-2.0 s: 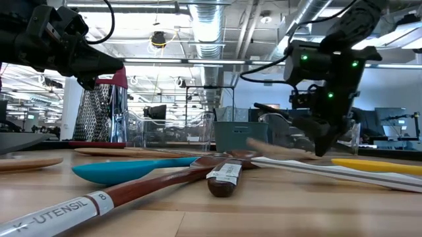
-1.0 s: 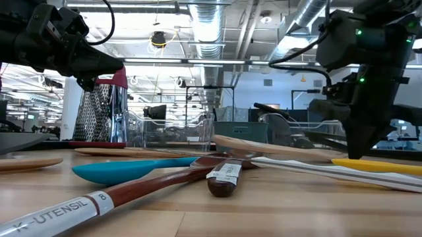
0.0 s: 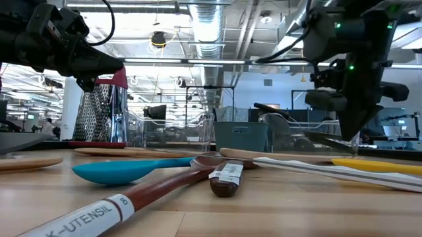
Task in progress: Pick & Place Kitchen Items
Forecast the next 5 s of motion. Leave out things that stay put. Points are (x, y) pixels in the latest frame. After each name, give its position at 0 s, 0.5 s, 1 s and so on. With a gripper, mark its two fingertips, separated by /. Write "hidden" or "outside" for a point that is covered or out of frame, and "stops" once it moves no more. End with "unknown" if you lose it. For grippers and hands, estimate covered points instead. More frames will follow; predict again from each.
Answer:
light wooden spoon: (290, 157) (290, 157) (290, 157) (298, 150) (297, 139) (294, 143) (291, 142) (292, 142) (292, 143) (287, 143) (283, 143)
robot's left gripper: (122, 65)/(122, 65) (122, 65)/(122, 65) (122, 65)/(122, 65) (122, 68)/(122, 68) (123, 79)/(122, 79) (127, 55)/(127, 54) (187, 67)/(187, 67) (231, 45)/(231, 45) (249, 79)/(249, 79) (248, 83)/(248, 83) (231, 100)/(231, 100)
robot's right gripper: (345, 140)/(345, 140) (350, 150)/(350, 150) (347, 151)/(347, 151) (348, 156)/(348, 156) (349, 163)/(349, 163) (350, 164)/(350, 164) (347, 163)/(347, 163) (346, 163)/(346, 163) (344, 162)/(344, 162) stops

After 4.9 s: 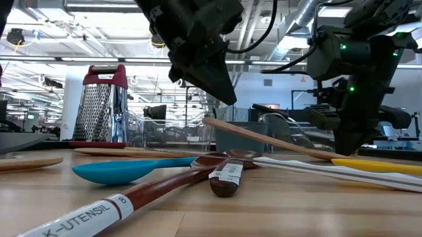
robot's left gripper: (231, 100)/(231, 100) (232, 102)/(232, 102) (233, 105)/(242, 100) (246, 113)/(260, 104) (246, 134)/(259, 129) (241, 139)/(253, 135) (237, 157)/(248, 155) (242, 156)/(249, 155) stops

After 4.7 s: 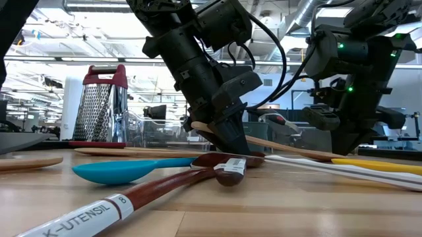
light wooden spoon: (276, 145) (278, 142) (280, 140) (265, 106) (239, 51) (215, 62) (190, 73) (173, 86) (162, 100) (162, 111) (162, 123)
dark brown labeled wooden spoon: (237, 167) (234, 169) (231, 172) stops
robot's left gripper: (242, 156)/(246, 155) (245, 155)/(249, 154) (244, 154)/(248, 154) (247, 112)/(250, 110) (213, 61)/(215, 61) (193, 72)/(194, 73) (167, 82)/(168, 84) (144, 84)/(146, 85) (140, 106)/(141, 108) (144, 115)/(144, 117) (143, 113)/(145, 116)
robot's right gripper: (336, 161)/(336, 161) (337, 156)/(344, 155) (347, 143)/(350, 142) (382, 128)/(382, 127) (383, 128)/(383, 128) (382, 129)/(382, 129) (379, 131)/(380, 131) (379, 137)/(380, 137) (375, 138)/(375, 138) (371, 139)/(371, 139) (371, 139)/(371, 139)

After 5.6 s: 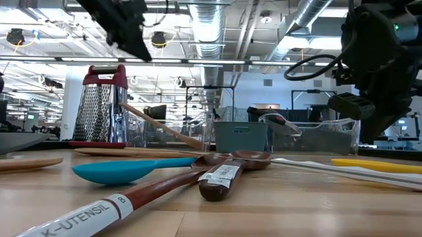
robot's left gripper: (149, 59)/(151, 59) (154, 26)/(154, 25) outside outside (170, 9)/(170, 8) (158, 38)/(158, 38) (158, 39)/(158, 38) (159, 38)/(159, 38) (156, 14)/(156, 14) (127, 27)/(127, 27) (115, 25)/(115, 25)
robot's right gripper: (366, 140)/(366, 140) (362, 139)/(363, 139) (359, 140)/(359, 140) (357, 141)/(357, 141) (352, 140)/(352, 140) (351, 140)/(351, 140) (342, 138)/(342, 138) (316, 126)/(316, 126) (297, 68)/(297, 68) (290, 86)/(290, 86) (293, 98)/(293, 98)

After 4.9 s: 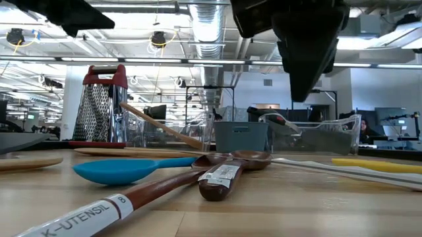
white-handled knife: (320, 168) (320, 168) (320, 168) (320, 168) (320, 168) (322, 168) (327, 168) (328, 169) (327, 159) (307, 104) (256, 40)
reddish-brown labeled wooden spoon: (137, 197) (137, 197) (137, 197) (137, 197) (137, 197) (136, 197) (134, 196) (140, 197) (148, 197) stops
robot's right gripper: (298, 100)/(298, 100) (278, 95)/(278, 95) (277, 90)/(279, 101) (278, 97)/(281, 110) (296, 149)/(298, 152) (292, 152)/(293, 158) (313, 182)/(314, 185) (311, 184)/(311, 185) (302, 175)/(302, 176) (281, 105)/(282, 106) (246, 36)/(246, 38)

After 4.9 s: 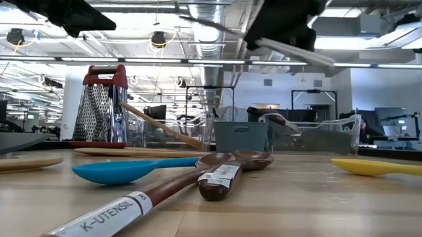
white-handled knife: (260, 41) (242, 35) (230, 38) (238, 58) (243, 64) (242, 71) (234, 99) (237, 120) (241, 129) (241, 133) (241, 134)
robot's right gripper: (249, 43)/(250, 45) (235, 26)/(235, 27) (222, 35)/(223, 36) (231, 54)/(232, 54) (238, 62)/(239, 62) (238, 66)/(239, 66) (230, 97)/(231, 97) (231, 115)/(232, 115) (235, 122)/(236, 123) (233, 122)/(237, 123) (221, 108)/(223, 108)

